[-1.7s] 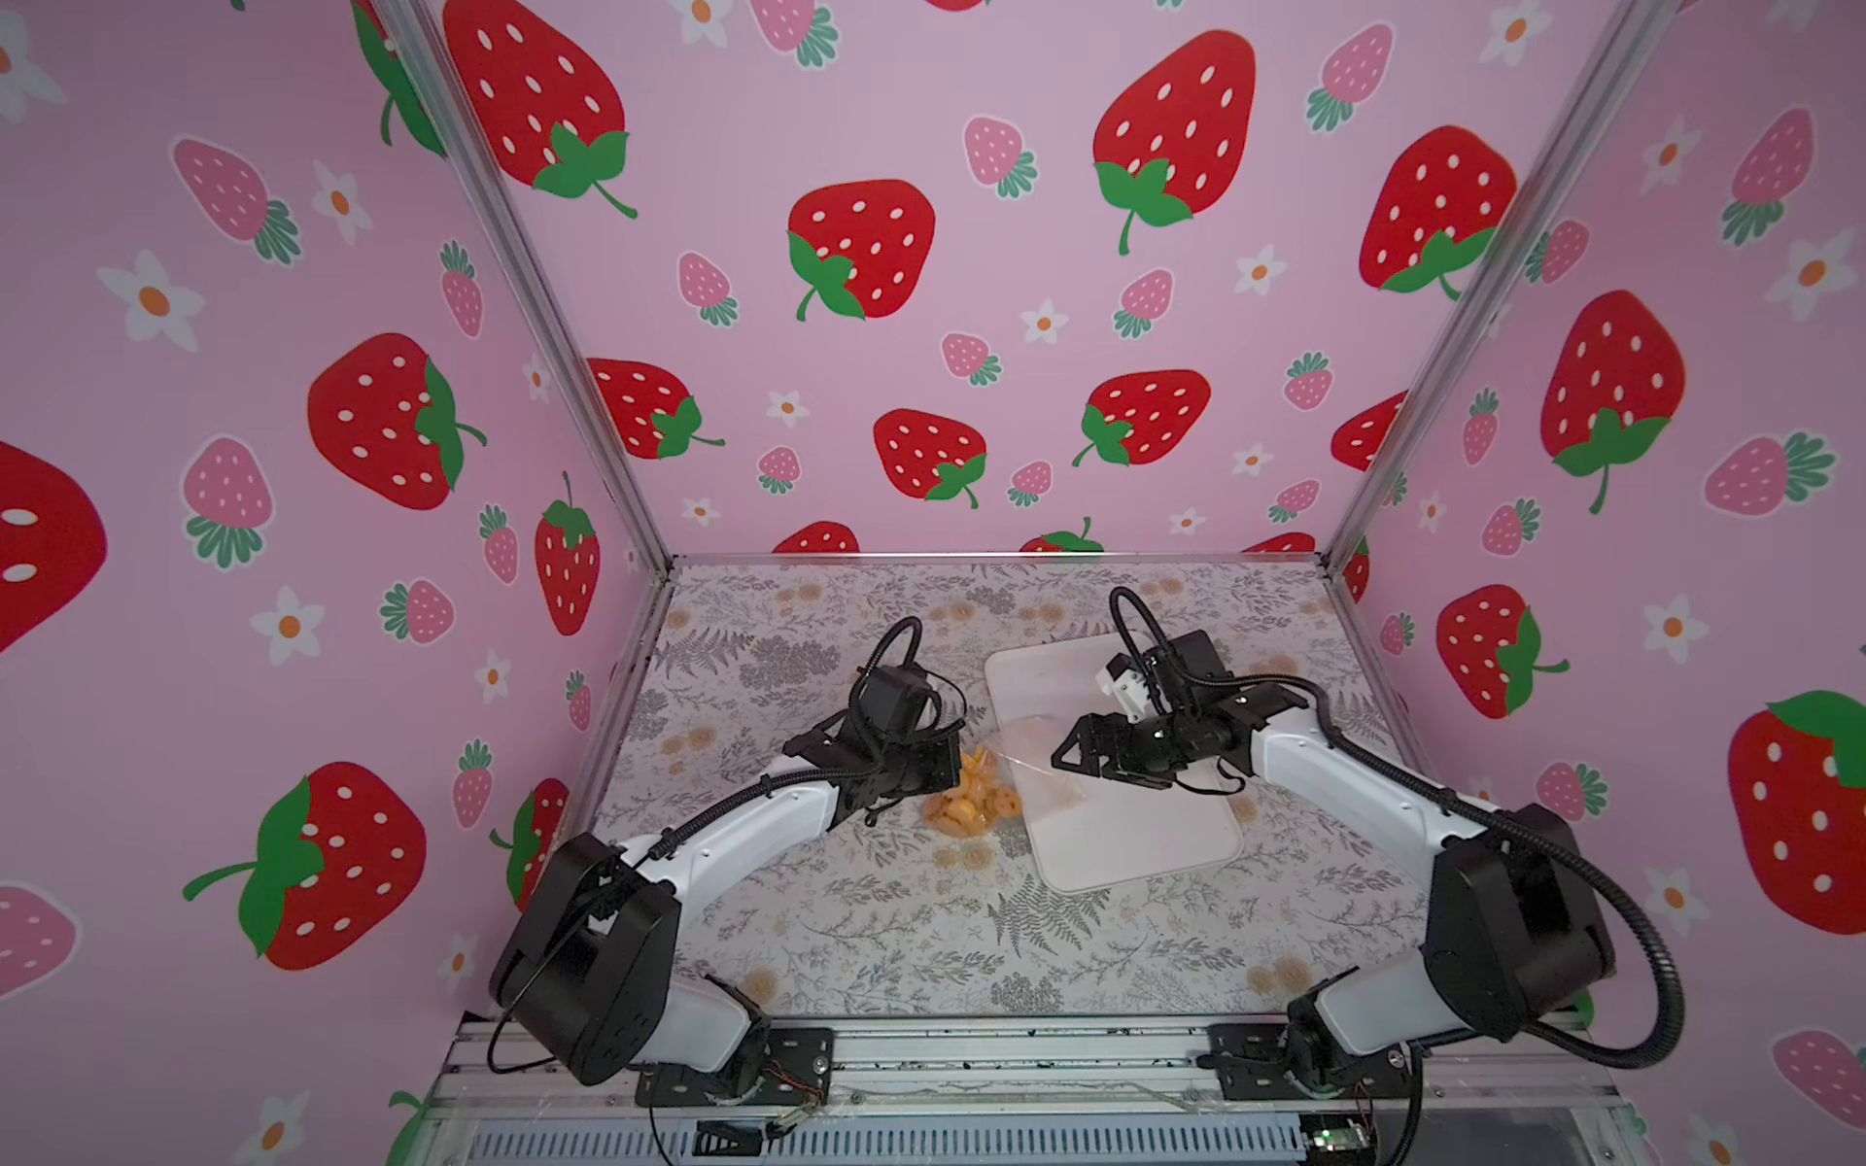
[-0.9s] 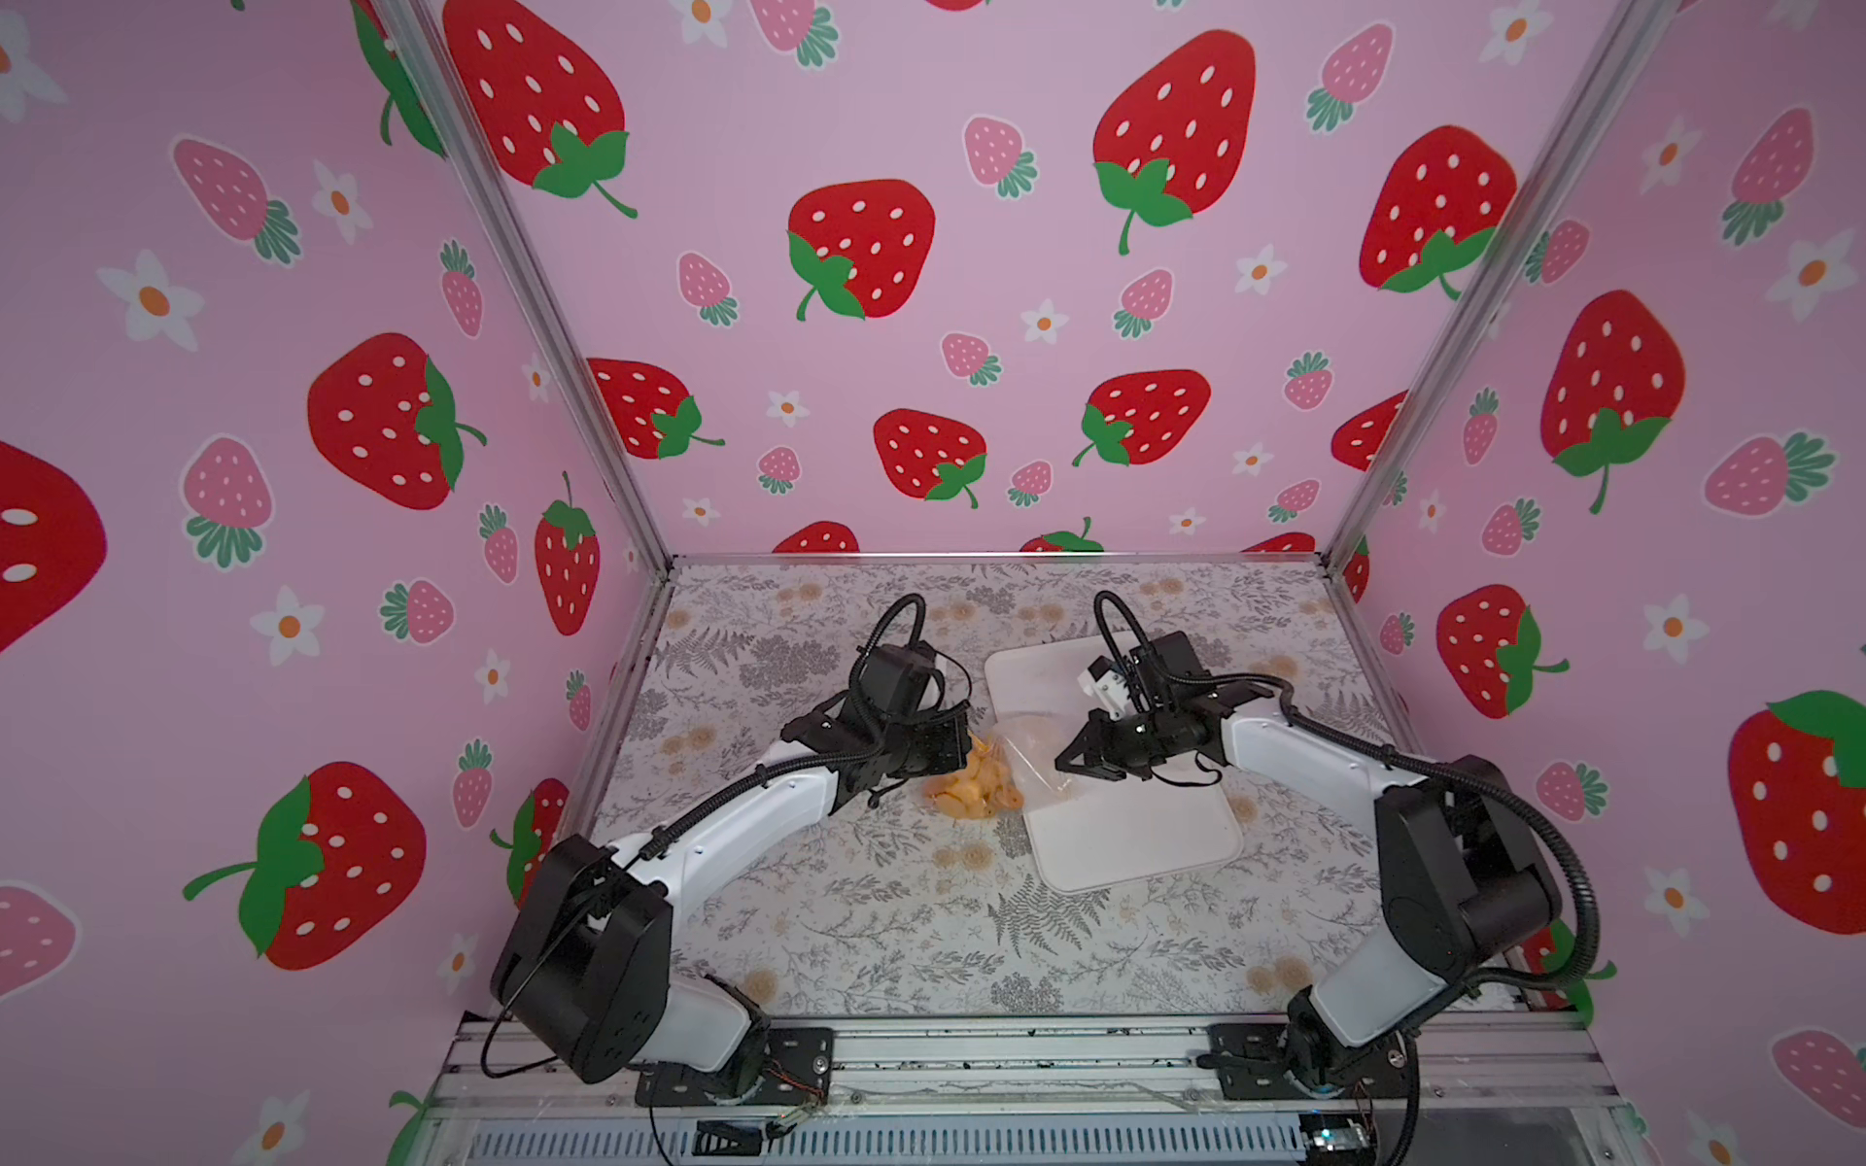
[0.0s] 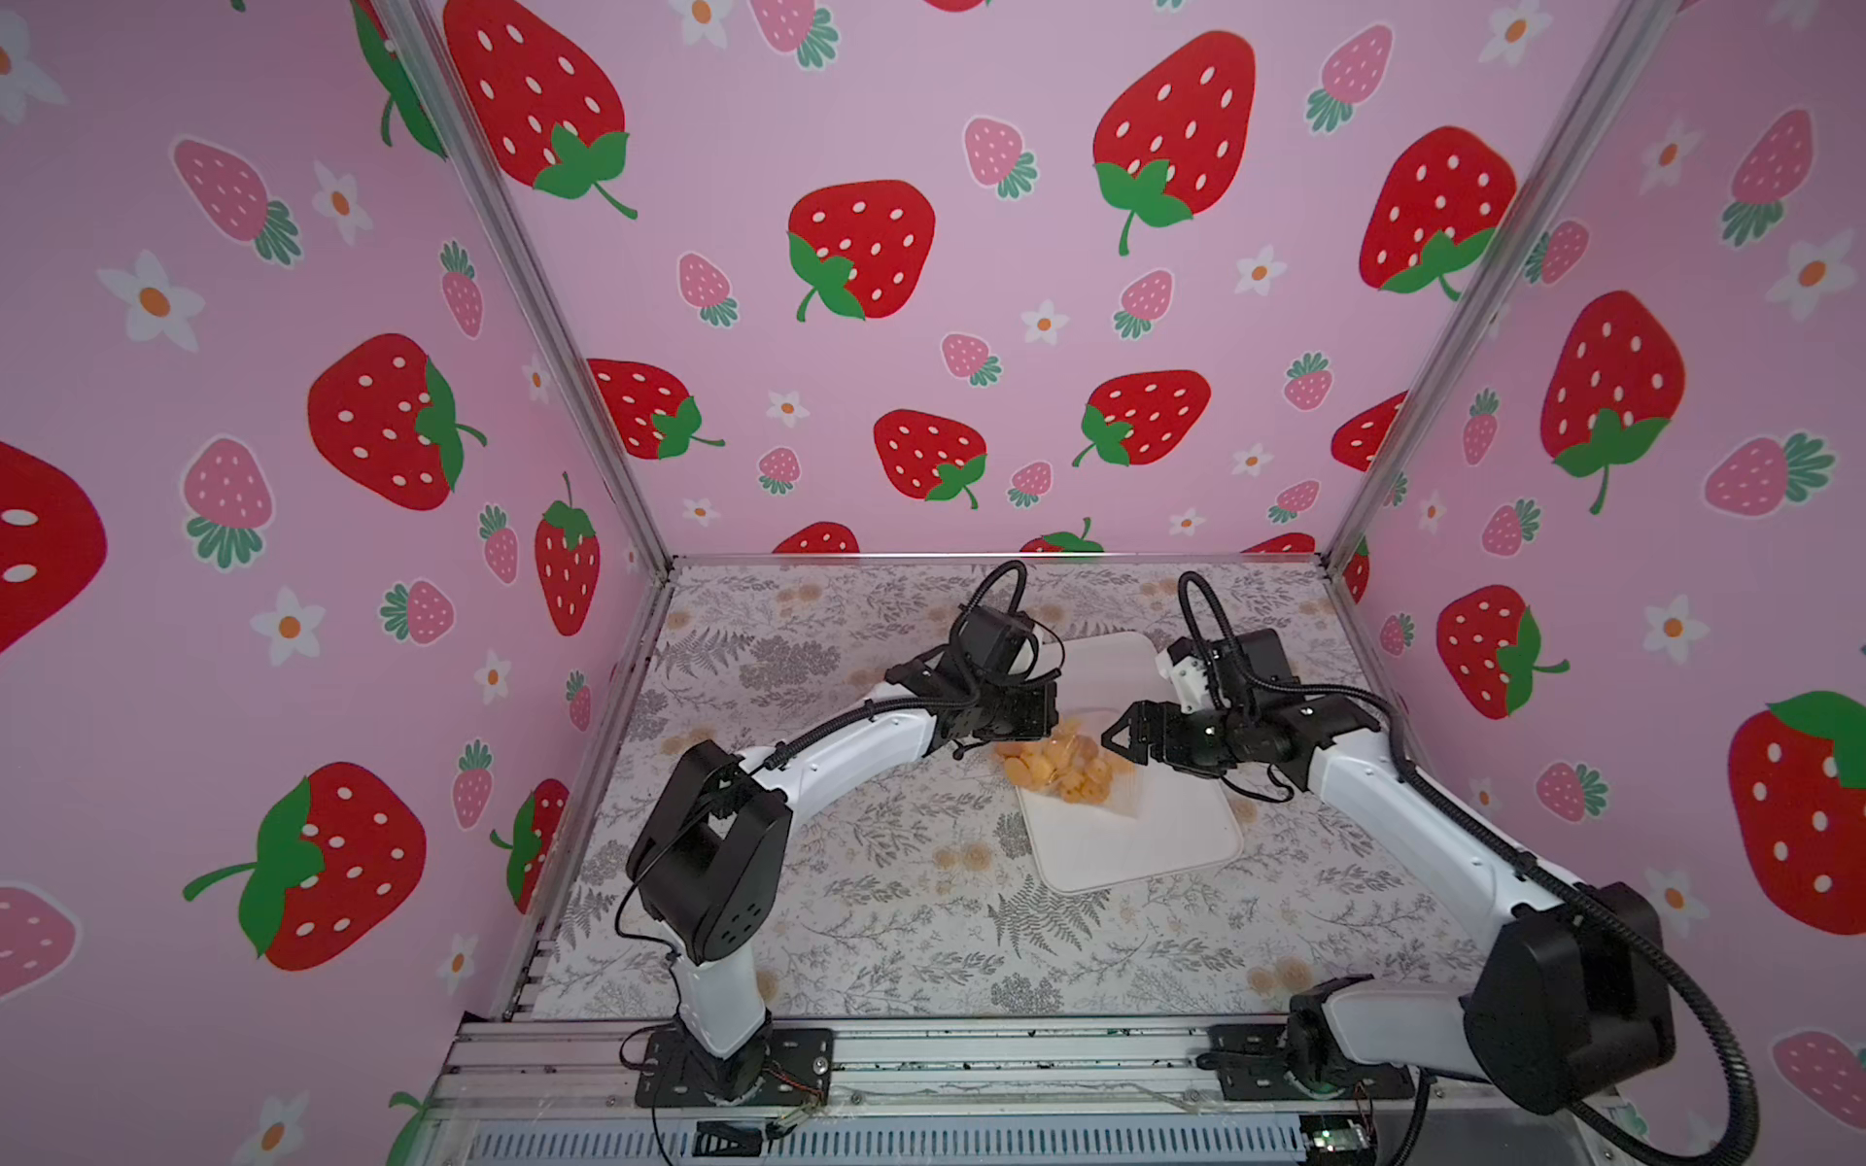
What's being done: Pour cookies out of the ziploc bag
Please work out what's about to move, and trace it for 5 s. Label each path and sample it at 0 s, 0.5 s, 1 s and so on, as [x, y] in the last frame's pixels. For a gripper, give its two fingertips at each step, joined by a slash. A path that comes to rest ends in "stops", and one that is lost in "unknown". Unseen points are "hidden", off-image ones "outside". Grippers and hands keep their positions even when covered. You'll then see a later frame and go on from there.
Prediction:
robot's left gripper: [1058, 719]/[1059, 719] [1009, 705]/[1073, 704] [905, 775]/[965, 757] [914, 772]/[972, 751] [934, 766]/[989, 746] [970, 748]/[1013, 731] [981, 752]/[1017, 731] [995, 752]/[1021, 733] [1010, 750]/[1022, 741] [1025, 726]/[1026, 726] [1047, 672]/[1048, 672]
robot's right gripper: [1104, 740]/[1151, 752] [1084, 741]/[1135, 748] [1028, 747]/[1074, 735] [1051, 745]/[1053, 744] [1056, 719]/[1058, 719] [1057, 717]/[1059, 717] [1058, 718]/[1059, 718] [1060, 719]/[1063, 719] [1063, 717]/[1065, 717] [1068, 711]/[1070, 711] [1089, 694]/[1091, 694]

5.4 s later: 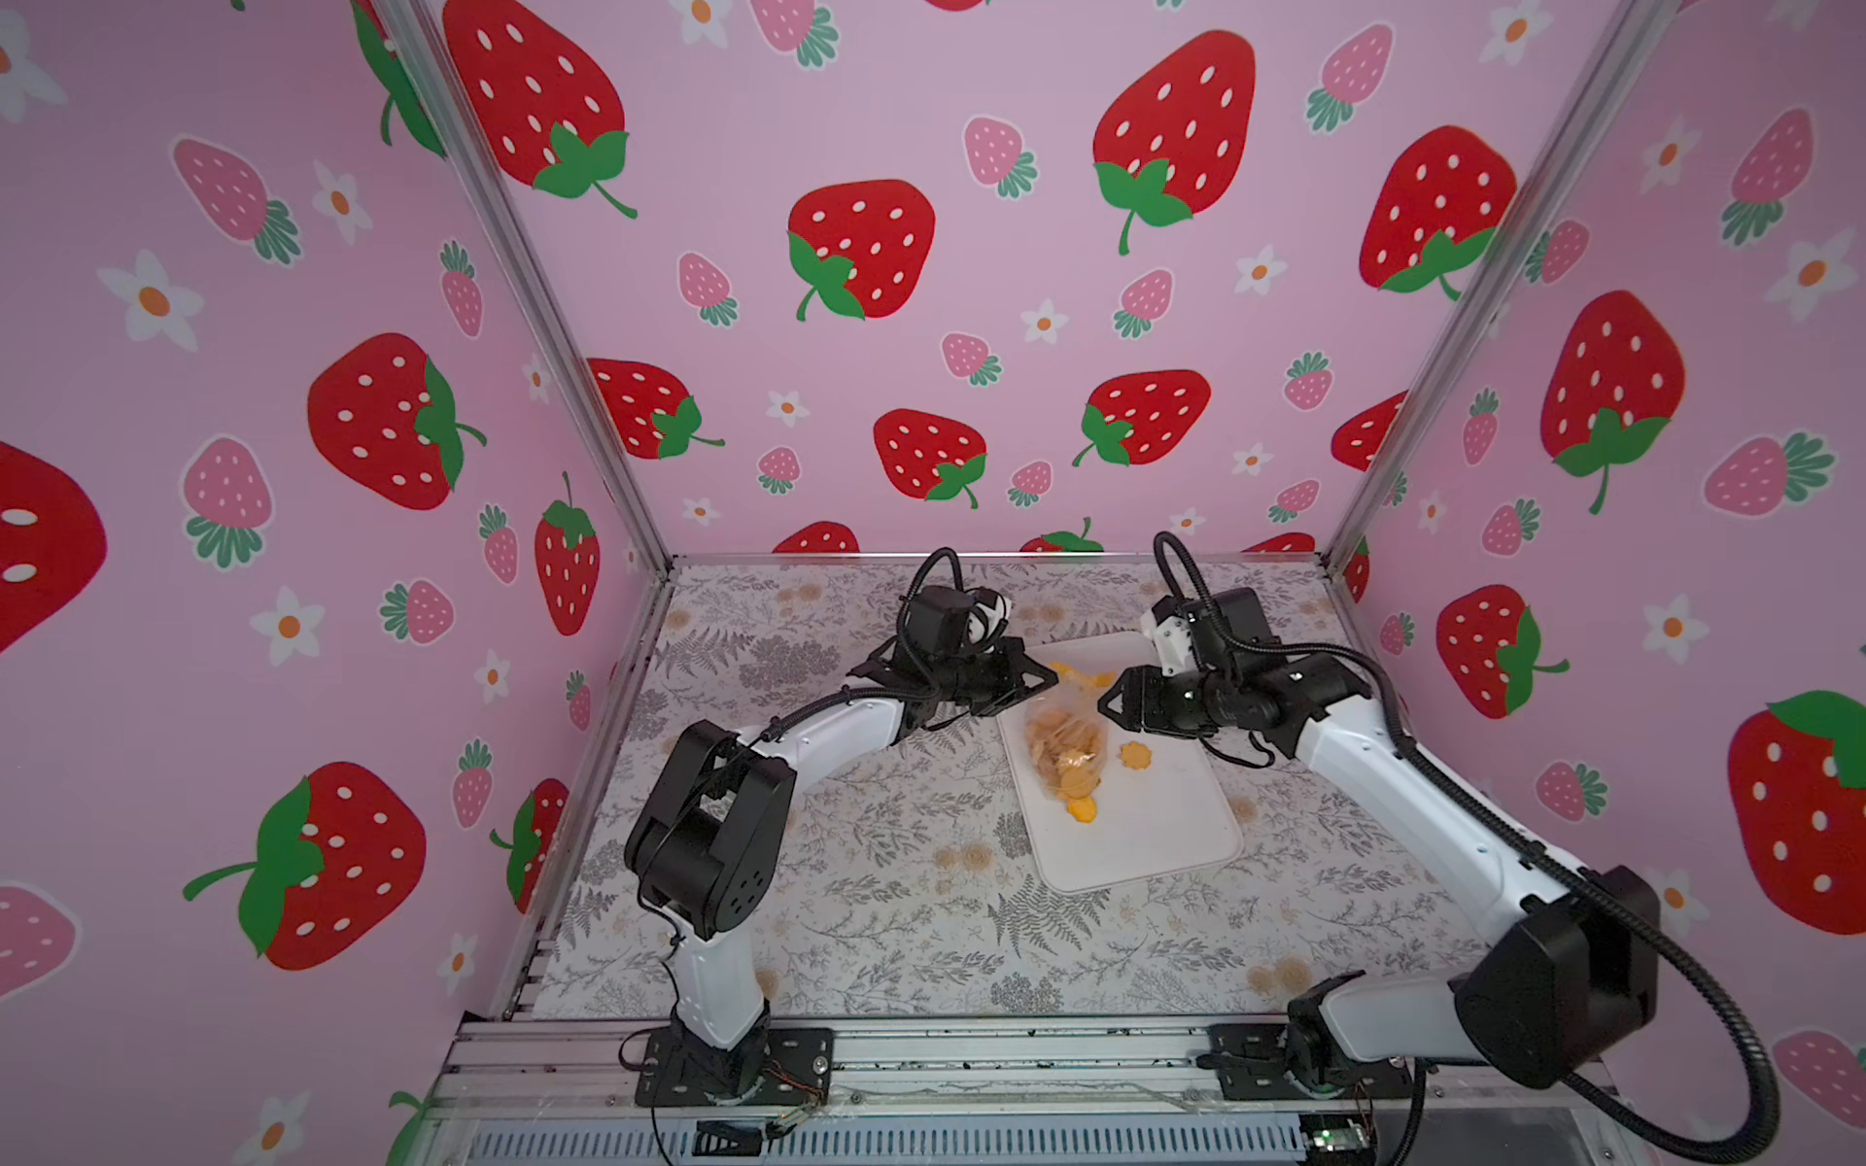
clear ziploc bag with yellow print: [1070, 732] [1088, 732] [1108, 737] [1117, 737] [1118, 734] [1114, 715] [1075, 678] [979, 691] [899, 738] [886, 755] [886, 756]
robot's left gripper: [1058, 680]/[1059, 679] [1102, 684]/[1103, 684] [1138, 717]/[1139, 716] [1163, 716]/[1164, 715] [1161, 704]/[1163, 704] [1132, 671]/[1133, 670] [1107, 631]/[1109, 630] [883, 604]/[884, 603] [854, 785]/[916, 759] [725, 726]/[800, 712] [747, 715]/[816, 711]
robot's right gripper: [1101, 706]/[1132, 711] [1140, 720]/[1205, 733] [1165, 731]/[1235, 747] [1176, 732]/[1249, 751] [1181, 732]/[1253, 751] [1180, 730]/[1253, 749] [1183, 720]/[1254, 738] [1164, 695]/[1230, 712] [1180, 708]/[1249, 722] [1234, 692]/[1315, 697] [1265, 730]/[1340, 741]

